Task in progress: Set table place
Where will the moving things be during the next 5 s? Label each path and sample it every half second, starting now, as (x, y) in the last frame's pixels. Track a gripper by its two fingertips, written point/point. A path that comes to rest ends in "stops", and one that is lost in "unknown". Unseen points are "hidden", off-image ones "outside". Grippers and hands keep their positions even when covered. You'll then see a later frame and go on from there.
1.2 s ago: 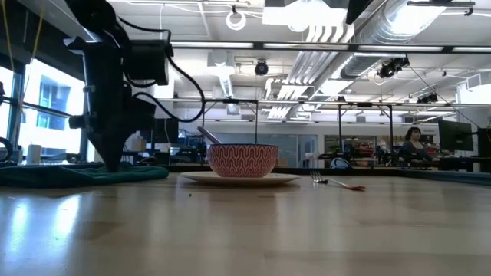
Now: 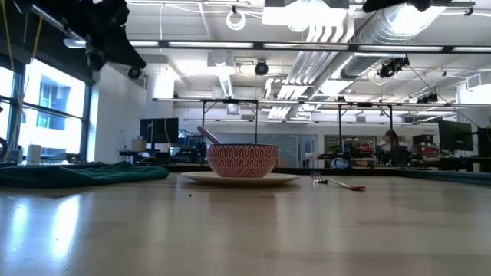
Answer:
robot's left gripper: (144, 66)/(144, 66) (153, 73)/(153, 73) (130, 41)/(130, 41) (107, 26)/(107, 26) outside (123, 38)/(123, 38) (119, 62)/(119, 62) (116, 70)/(116, 70) (114, 80)/(114, 80) stops
robot's right gripper: (365, 9)/(365, 9) (372, 38)/(372, 38) (382, 30)/(382, 30) (384, 39)/(384, 39) (381, 42)/(381, 42) (379, 47)/(379, 47) (380, 60)/(380, 60) (382, 65)/(382, 65) (389, 75)/(389, 75) stops

